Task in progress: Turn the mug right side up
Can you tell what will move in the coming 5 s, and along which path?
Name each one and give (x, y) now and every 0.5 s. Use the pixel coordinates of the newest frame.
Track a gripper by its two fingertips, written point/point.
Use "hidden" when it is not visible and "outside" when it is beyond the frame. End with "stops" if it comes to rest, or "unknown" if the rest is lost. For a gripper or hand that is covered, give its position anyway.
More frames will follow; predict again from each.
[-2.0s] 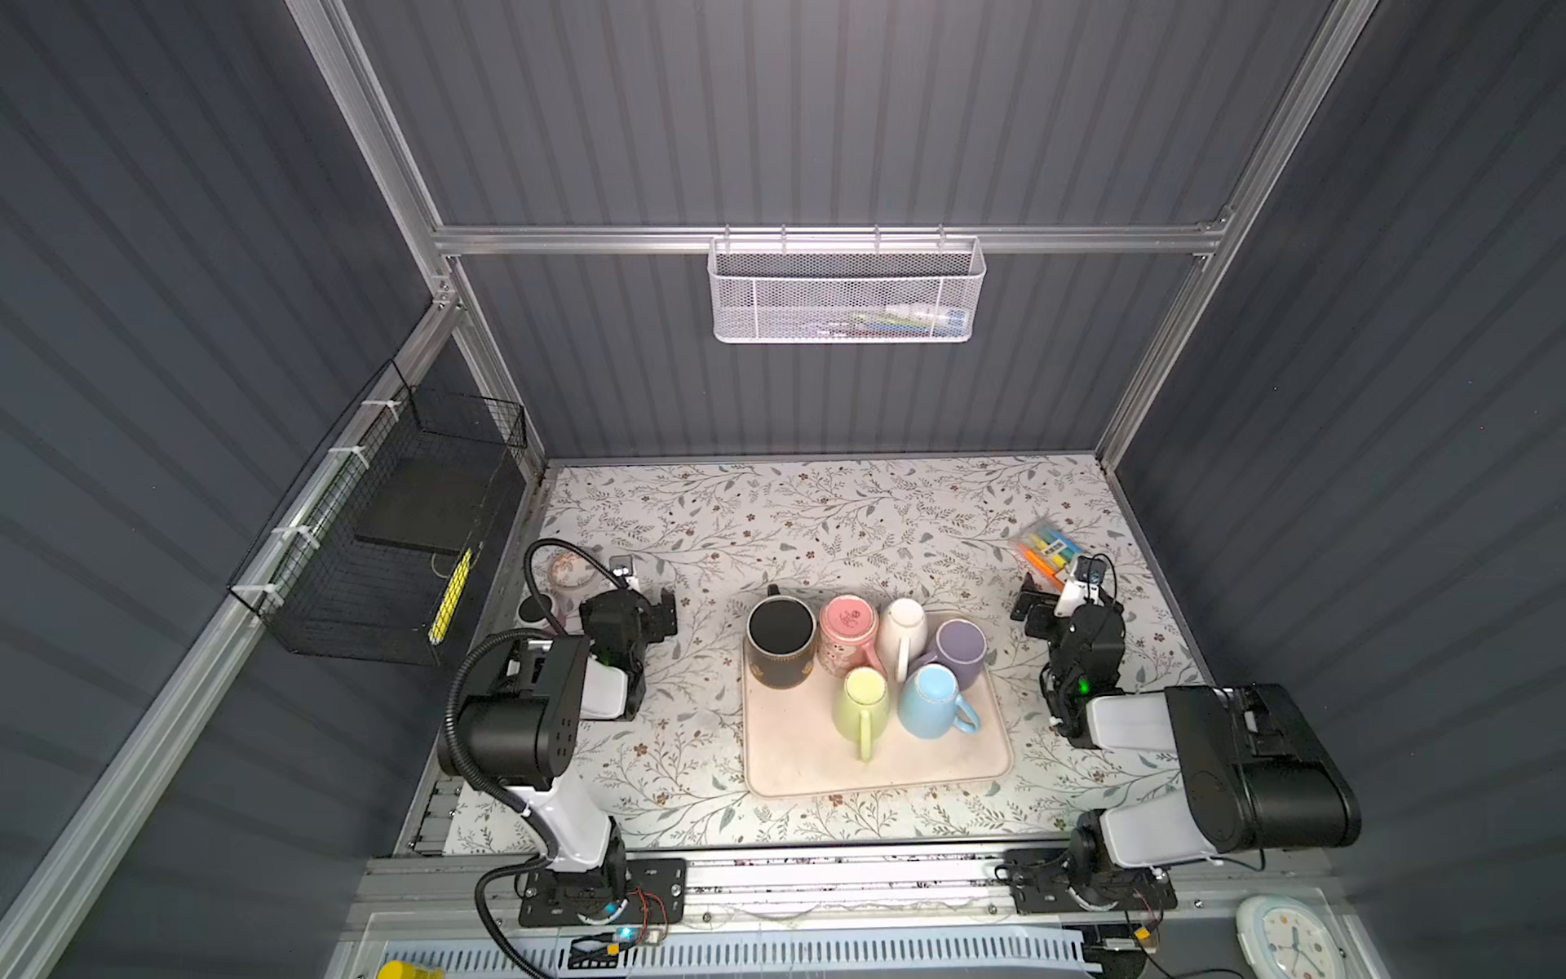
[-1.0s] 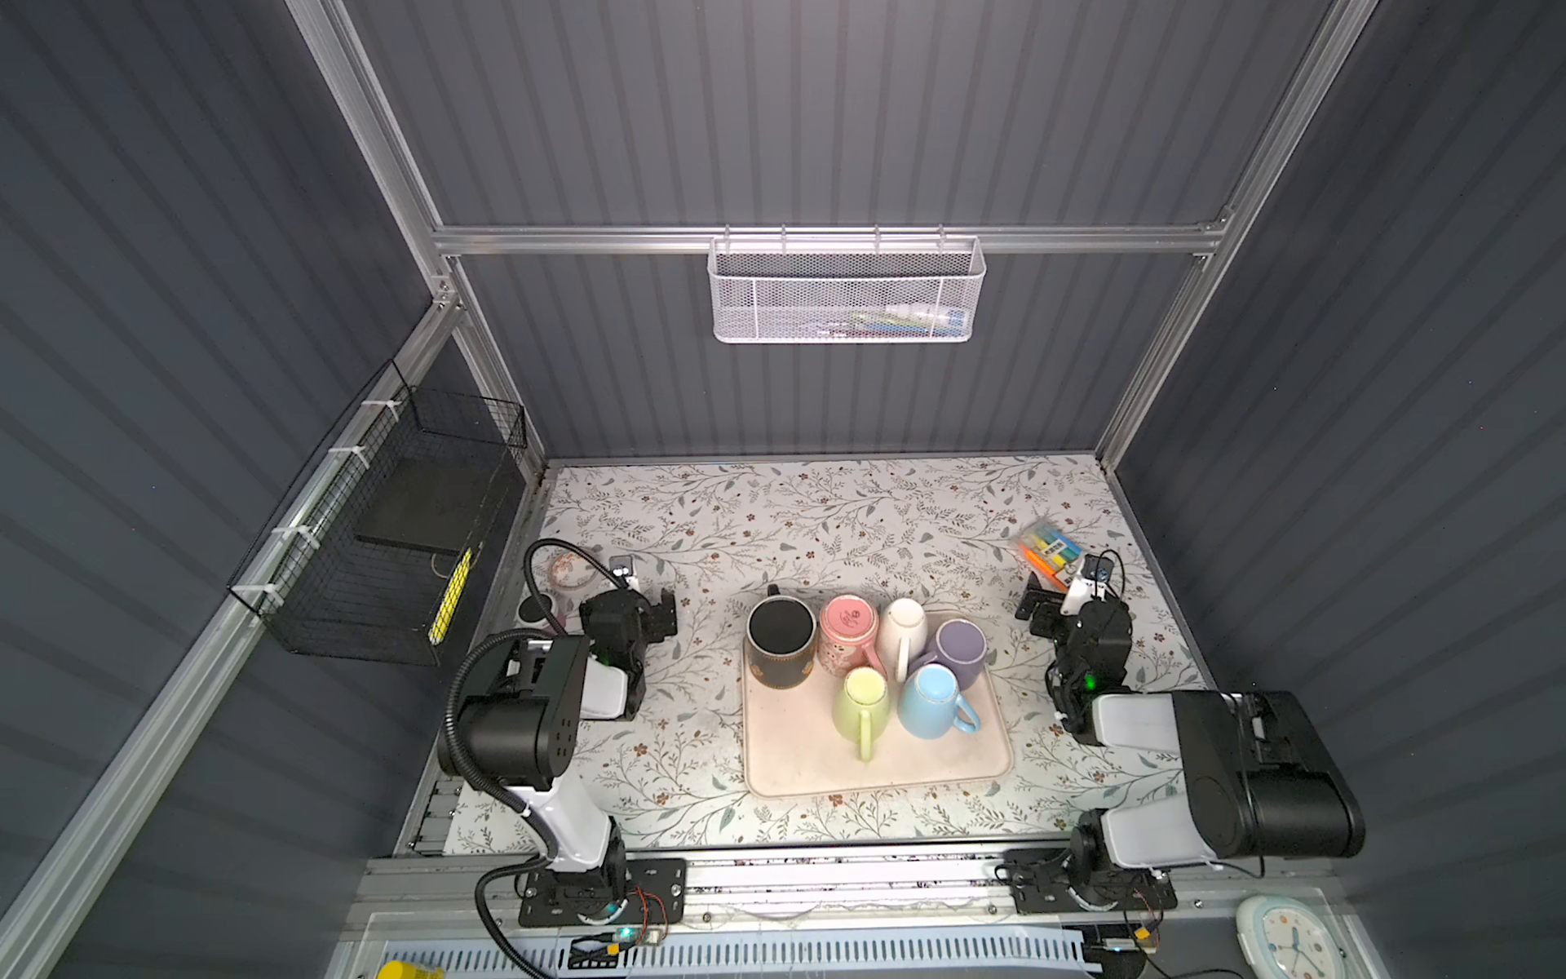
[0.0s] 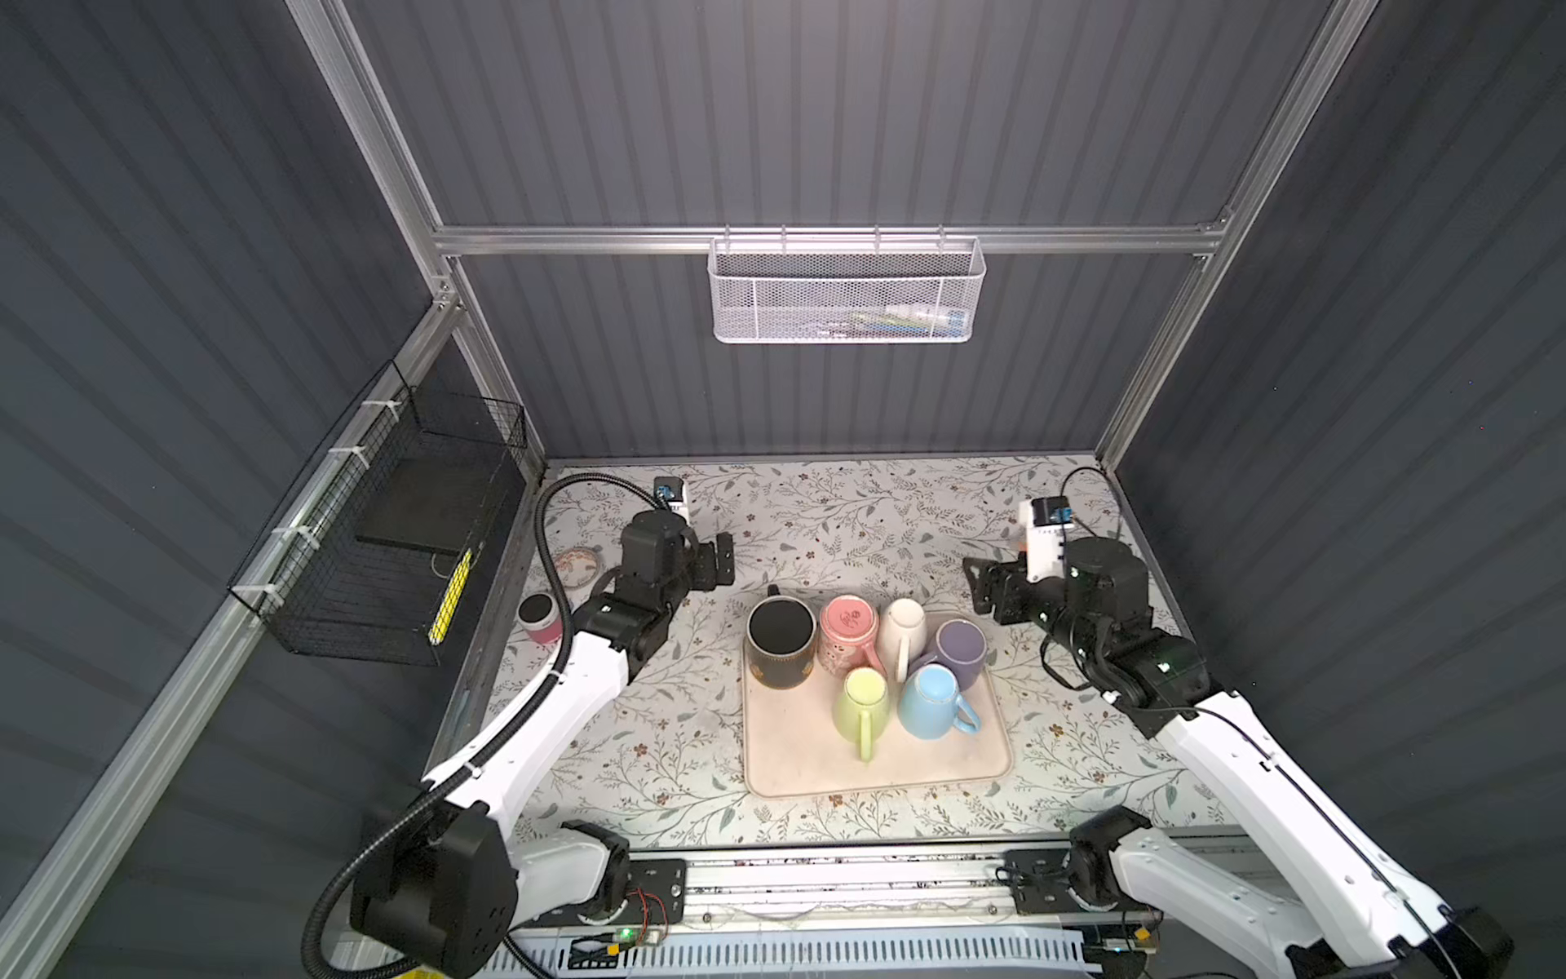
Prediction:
robot's left gripper: (662, 536)/(727, 537) (646, 602)/(711, 591) (645, 655)/(706, 639) (649, 658)/(708, 640) (656, 663)/(713, 646) stops
robot's right gripper: (968, 561)/(1019, 555) (915, 661)/(954, 649) (885, 693)/(922, 687) (855, 720)/(893, 715) (848, 717)/(881, 715) (845, 713)/(873, 712) (844, 711)/(875, 709) (849, 714)/(869, 713) (855, 716)/(863, 715) (863, 719)/(871, 718) (874, 718)/(882, 717)

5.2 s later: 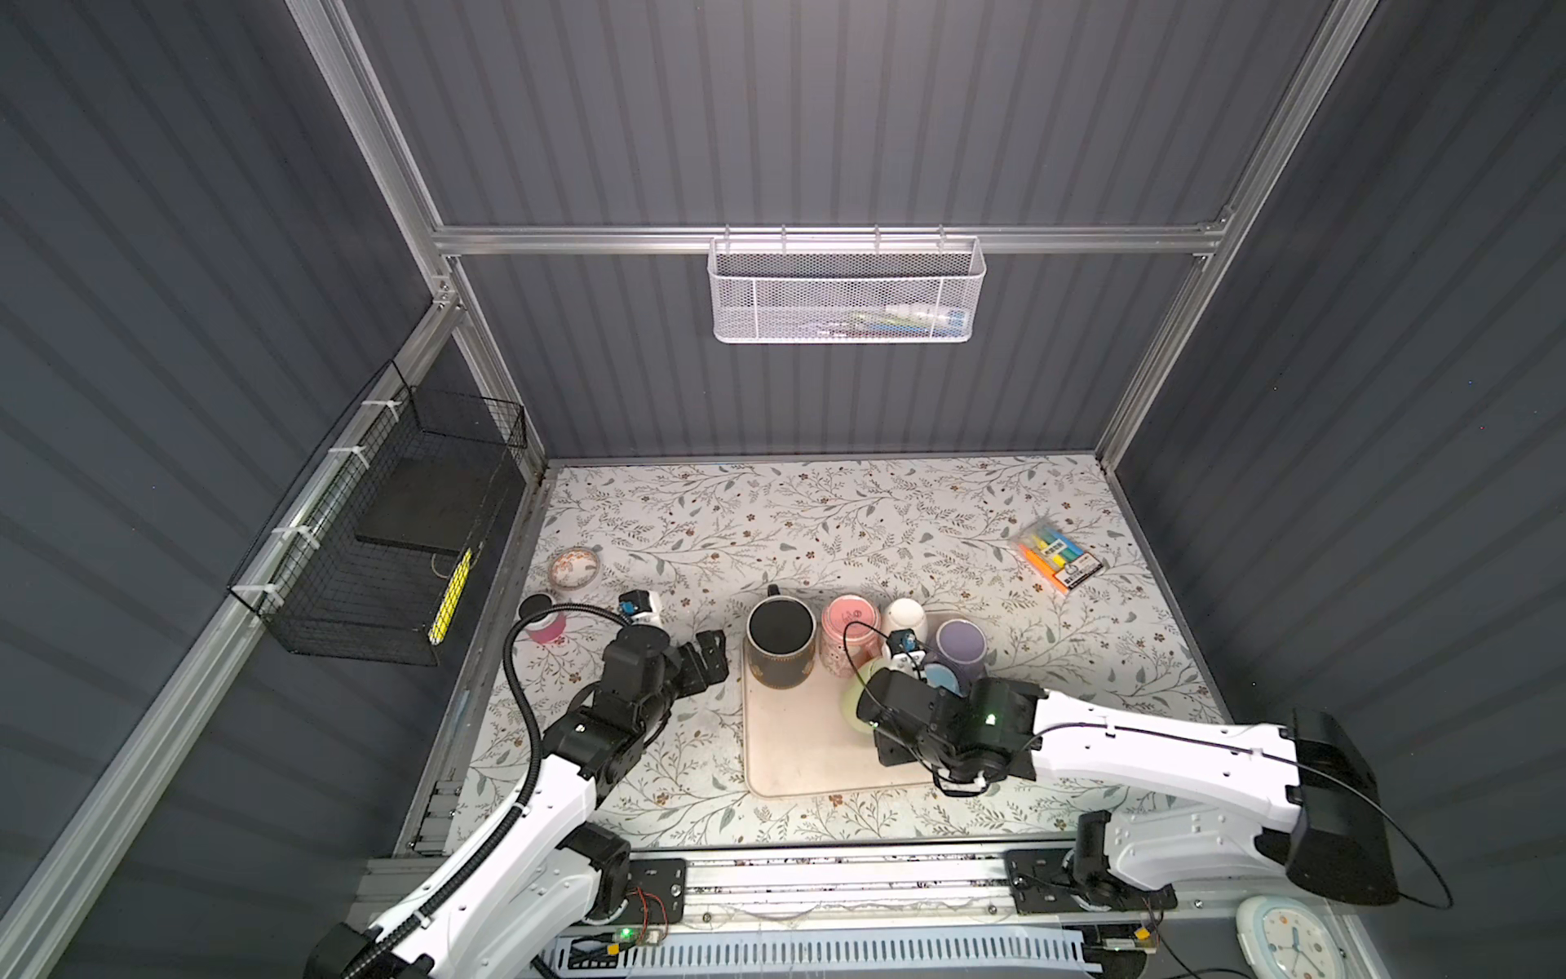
light green mug: (874, 695) (879, 667) (885, 640) (891, 612) (886, 556) (864, 501) (845, 478) stops
robot's left gripper: (666, 652)/(723, 636) (678, 629)/(734, 614) (699, 607)/(749, 600) (746, 581)/(781, 586) (789, 565)/(802, 575) (811, 549)/(815, 560) (830, 517)/(827, 524) (831, 513)/(828, 519) stops
robot's right gripper: (882, 719)/(890, 718) (891, 710)/(898, 708) (895, 684)/(902, 682) (906, 644)/(912, 642) (903, 595)/(907, 592) (883, 534)/(886, 532) (862, 516)/(864, 515) (852, 506)/(854, 505) stops

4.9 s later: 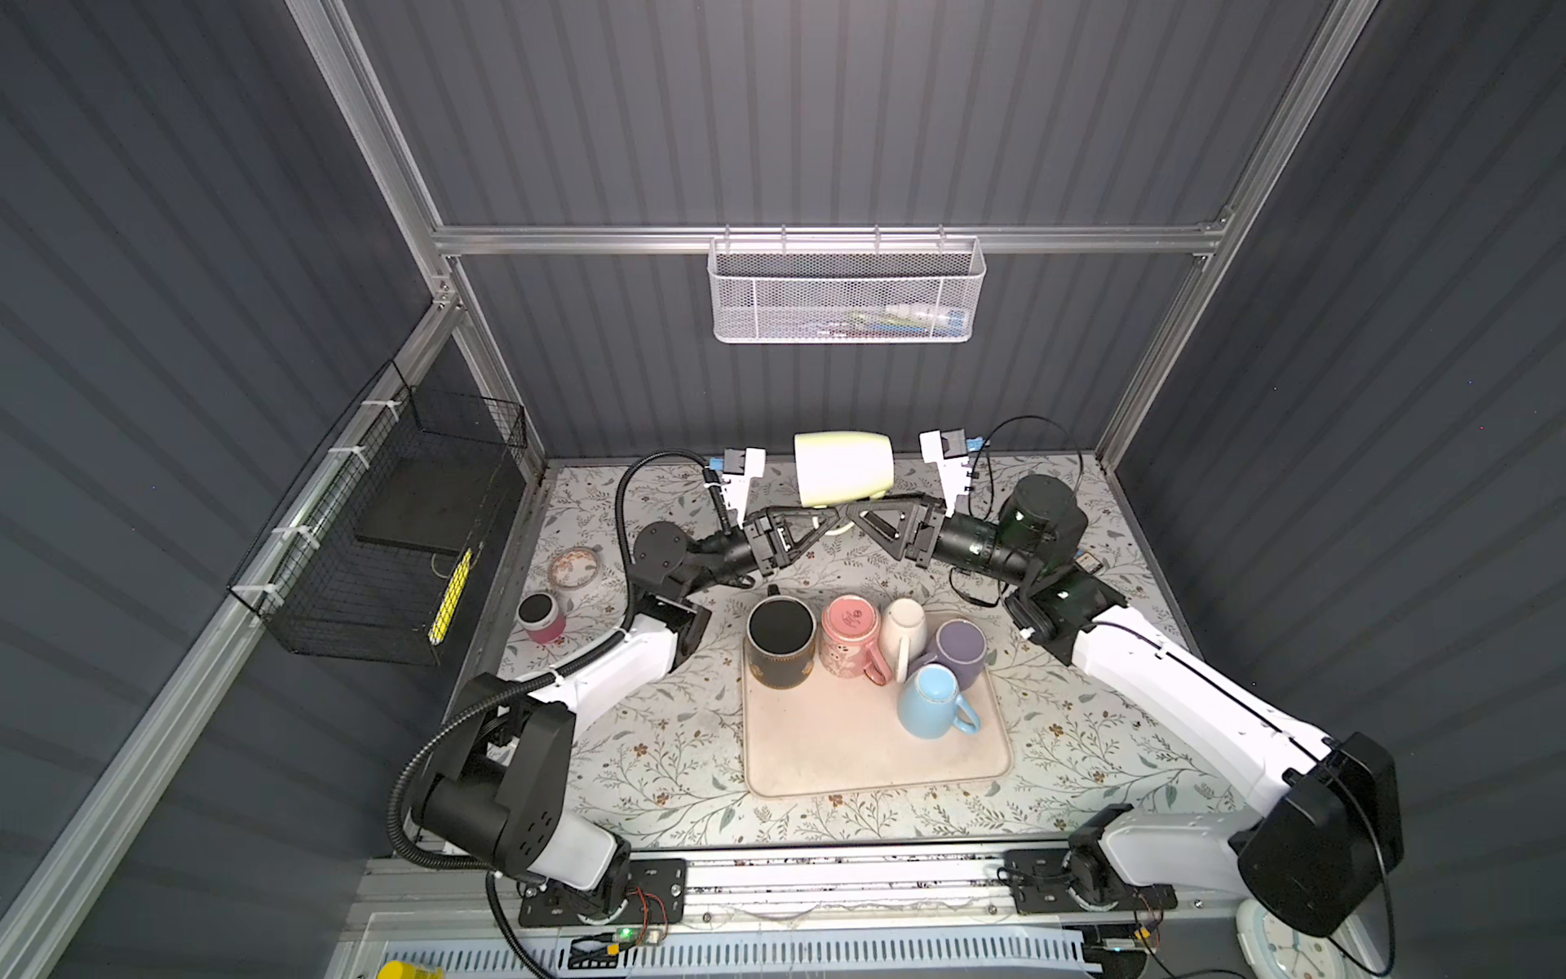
light green mug: (844, 470) (825, 477) (778, 483) (726, 479) (702, 477) hidden hidden hidden hidden hidden hidden
robot's left gripper: (834, 512)/(835, 513) (820, 514)/(823, 515) (772, 523)/(779, 523) (721, 508)/(730, 508) (681, 510)/(690, 510) (667, 508)/(675, 507) (655, 512)/(663, 511) (659, 530)/(667, 529) (659, 538)/(666, 537) (656, 551)/(664, 549) (656, 557)/(664, 556)
robot's right gripper: (848, 513)/(856, 506) (855, 523)/(867, 512) (864, 543)/(879, 532) (883, 564)/(902, 554) (880, 603)/(904, 591) (875, 614)/(897, 602) (871, 614)/(891, 602) stops

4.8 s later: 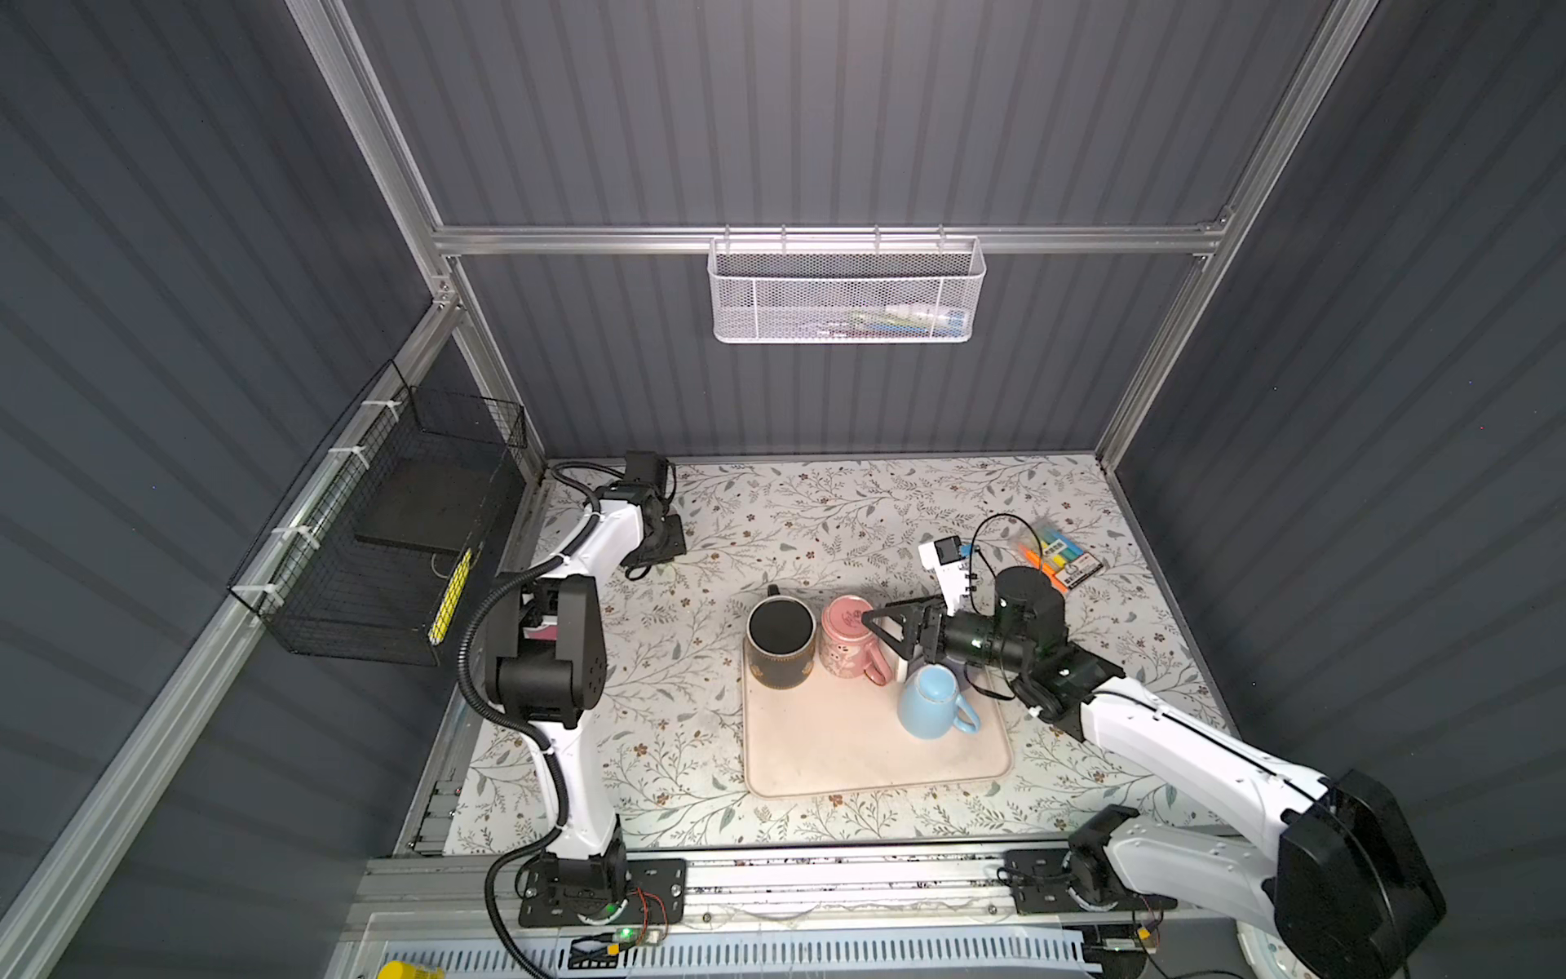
robot's left gripper: (656, 555)/(664, 553) (655, 564)/(665, 562) (648, 560)/(675, 554) (624, 546)/(684, 533) (653, 579)/(712, 565) (680, 599)/(733, 586) stops
robot's right gripper: (864, 617)/(884, 607) (864, 618)/(885, 608) (869, 622)/(891, 610) (873, 616)/(895, 604) (857, 641)/(885, 621) (873, 662)/(903, 641) (867, 666)/(889, 651) (858, 655)/(875, 642) (857, 657)/(871, 647) stops

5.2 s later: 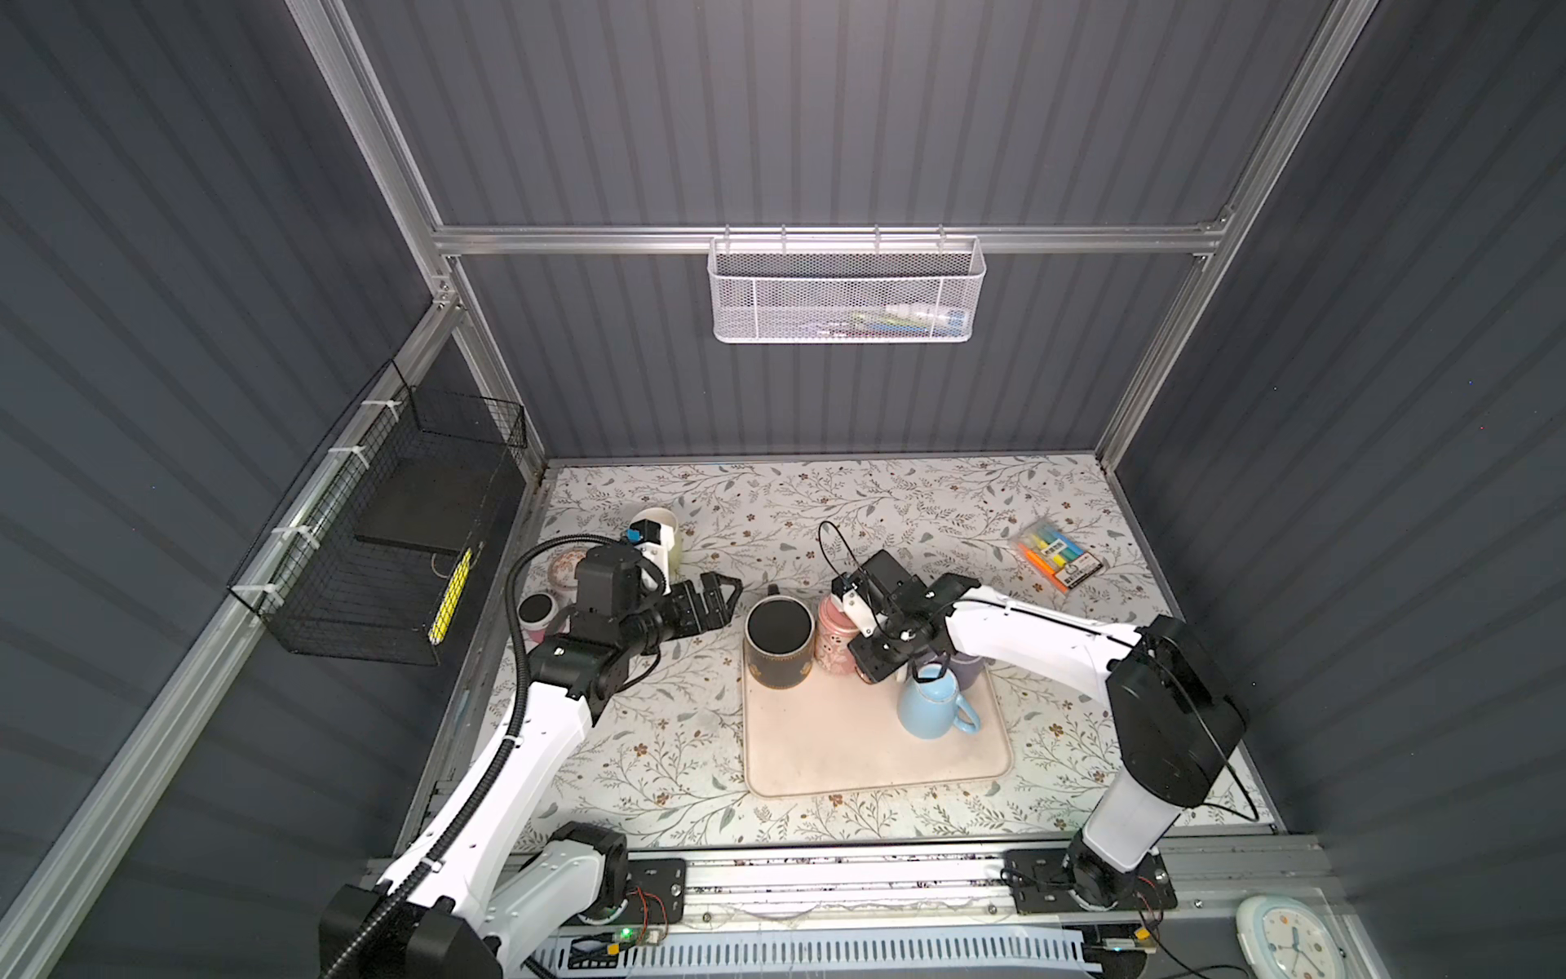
pink patterned mug: (844, 634) (851, 622) (858, 613) (863, 606) (866, 583) (872, 542) (862, 526) (851, 520) stops
robot's left gripper: (688, 598)/(740, 585) (685, 599)/(737, 587) (688, 605)/(738, 592) (707, 602)/(750, 593) (739, 601)/(770, 601) (795, 603)/(814, 617) (824, 587)/(832, 600) (835, 571)/(836, 583) stops
robot's right gripper: (860, 657)/(867, 653) (864, 646)/(871, 641) (868, 643)/(875, 639) (876, 645)/(883, 640) (875, 629)/(882, 625) (877, 582)/(882, 580) (862, 570)/(866, 568) (854, 565)/(858, 563) stops

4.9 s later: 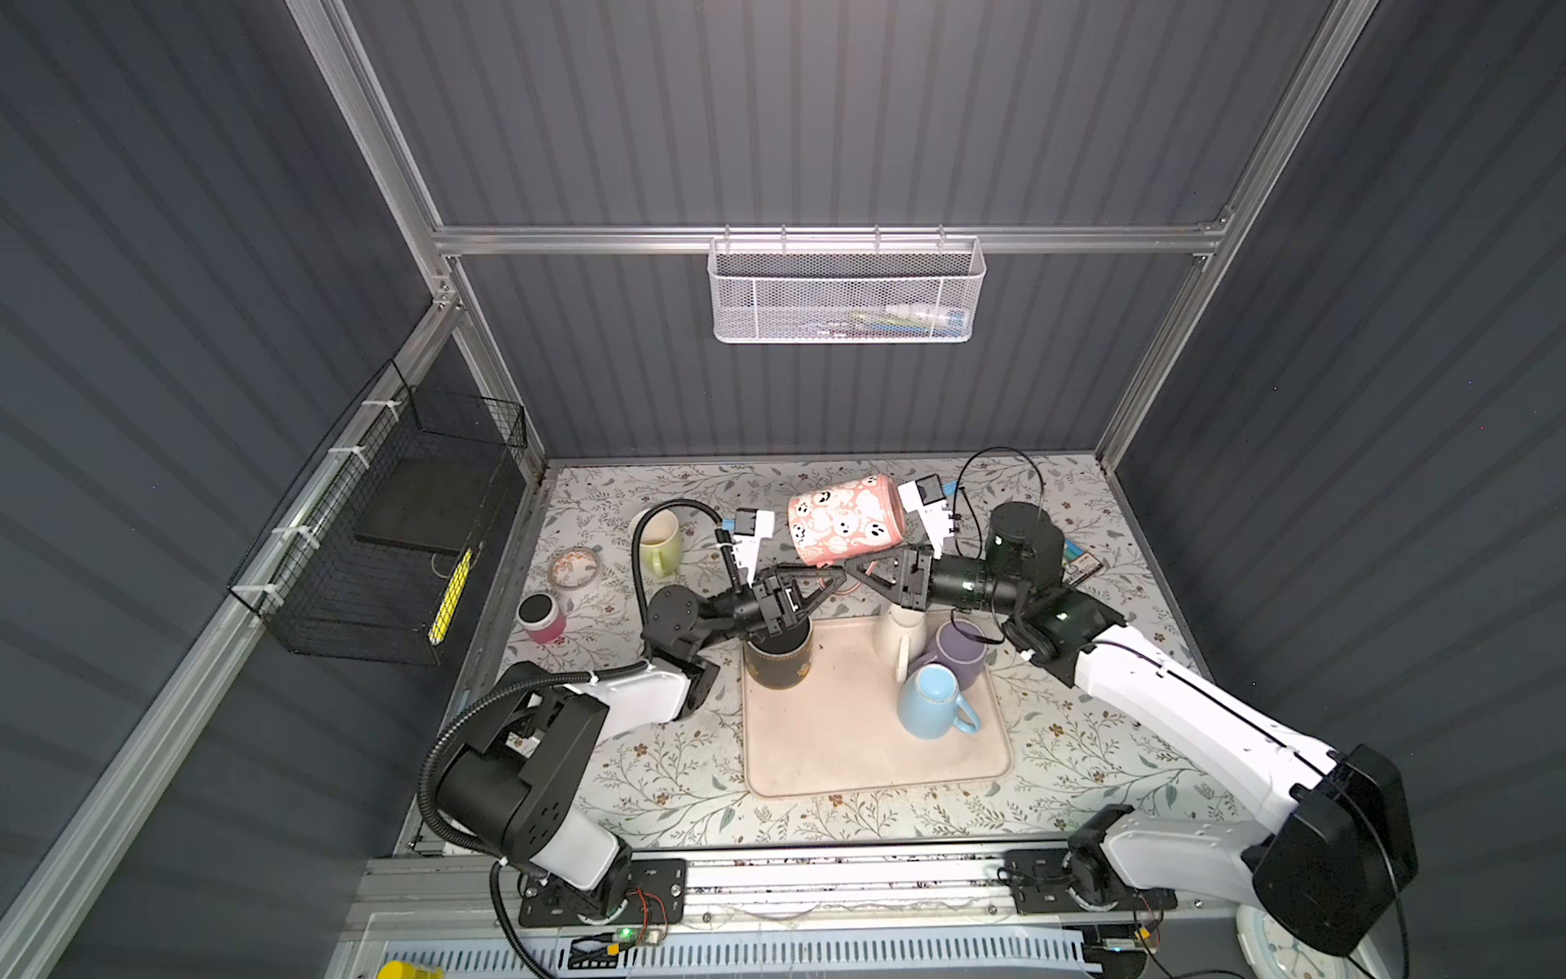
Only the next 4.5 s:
pink patterned mug: (847, 521) (847, 523) (844, 528) (828, 533) (806, 539) (780, 546) (754, 521) (741, 506) (729, 514) (717, 518)
robot's left gripper: (843, 571)/(844, 575) (843, 570)/(843, 573) (836, 577)/(837, 579) (821, 579)/(824, 582) (797, 579)/(802, 581) (766, 586)/(775, 587) (743, 547)/(755, 548) (730, 535)/(742, 536) (716, 545)/(728, 546) (706, 536)/(717, 537)
robot's right gripper: (846, 567)/(849, 566) (847, 566)/(850, 565) (839, 579)/(848, 572) (839, 583)/(849, 574) (840, 587)/(850, 578) (842, 592)/(852, 582) (845, 597)/(855, 586) (851, 610)/(860, 599) (852, 621)/(861, 610) (850, 624)/(859, 612)

